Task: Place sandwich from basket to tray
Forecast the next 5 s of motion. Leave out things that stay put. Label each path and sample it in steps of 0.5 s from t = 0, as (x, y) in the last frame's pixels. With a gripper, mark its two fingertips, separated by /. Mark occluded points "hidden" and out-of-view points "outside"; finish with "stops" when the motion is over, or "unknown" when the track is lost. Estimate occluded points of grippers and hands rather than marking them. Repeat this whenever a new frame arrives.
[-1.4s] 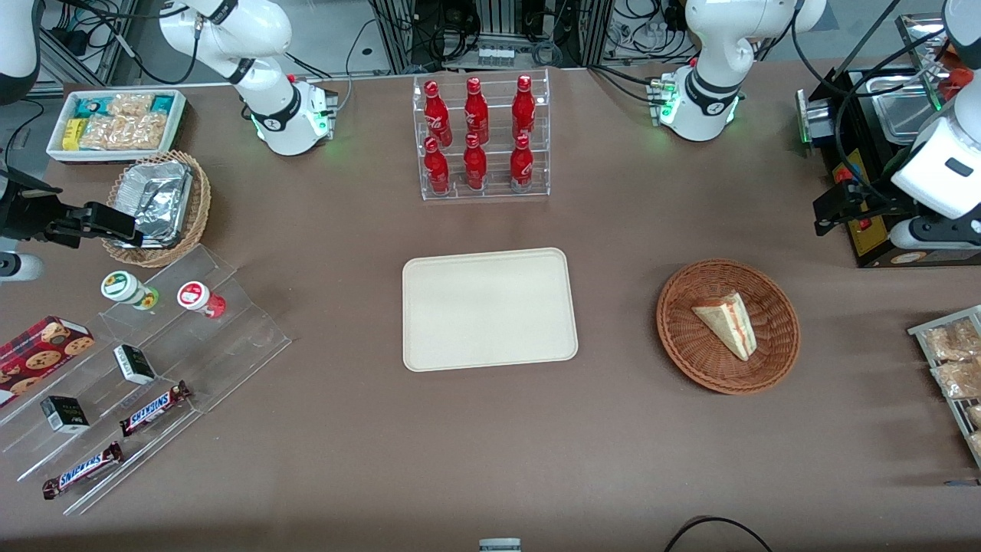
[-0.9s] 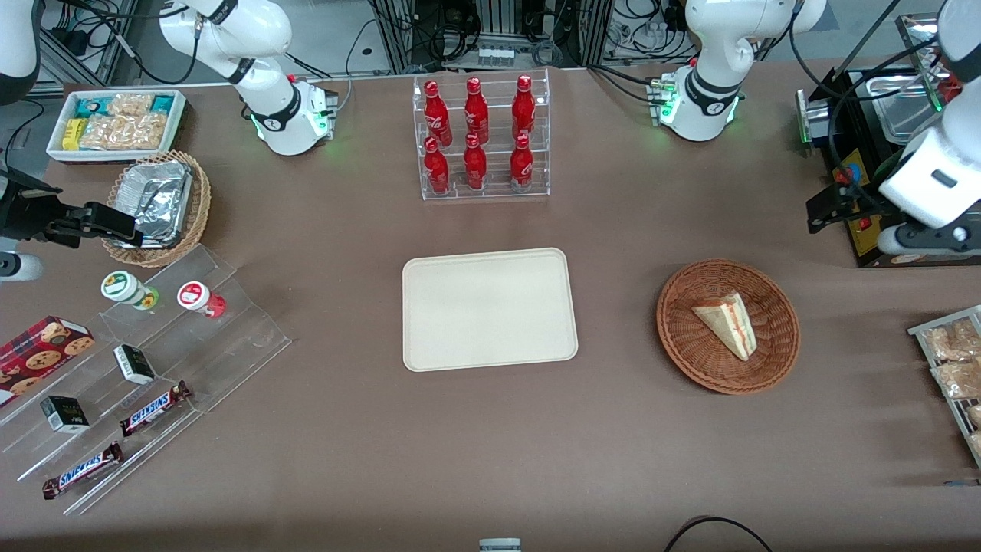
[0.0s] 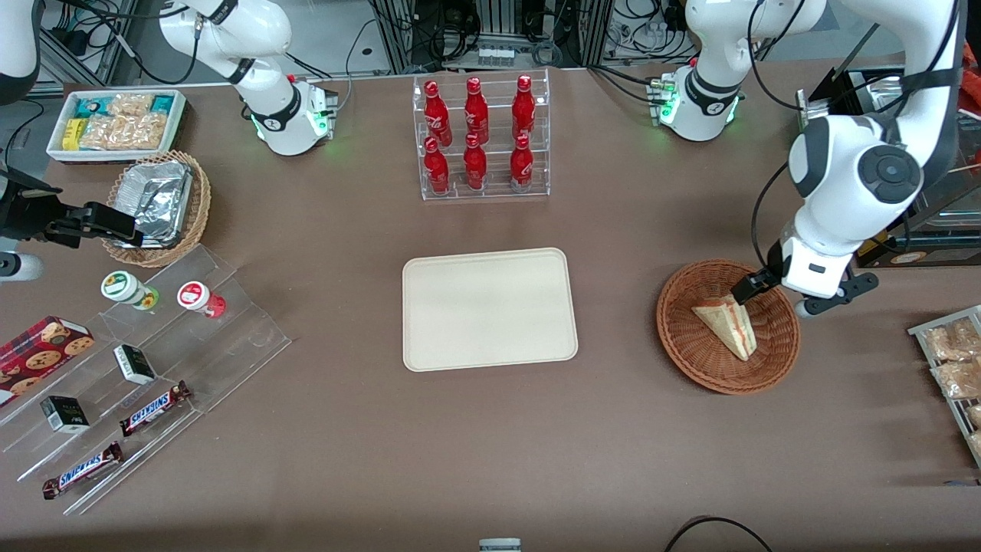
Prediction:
triangular sandwich: (730, 324) (730, 324) (730, 324) (730, 327) (733, 334) (684, 333) (598, 324) (527, 316) (496, 312) (489, 308) (487, 304)
gripper: (740, 301)/(780, 282) (720, 303)/(757, 284) (710, 313)/(745, 295) (713, 313)/(737, 300) (724, 317)/(733, 312) (689, 307)/(697, 305) (581, 290)/(589, 290) (522, 288)/(529, 287) (490, 288)/(497, 288) (486, 285)/(493, 285) (474, 282)/(501, 281)

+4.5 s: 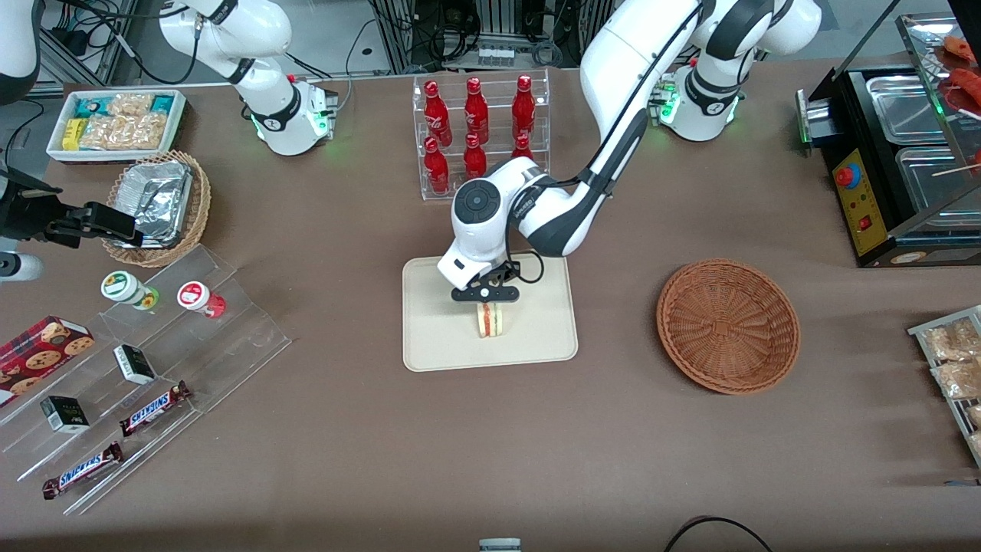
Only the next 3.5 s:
gripper: (486, 285)/(493, 285) (474, 282)/(501, 281) (475, 282)/(519, 279) (557, 276)/(608, 264) (661, 259)/(719, 252) (739, 234)/(799, 231) (780, 225)/(841, 223) (801, 218)/(863, 217)

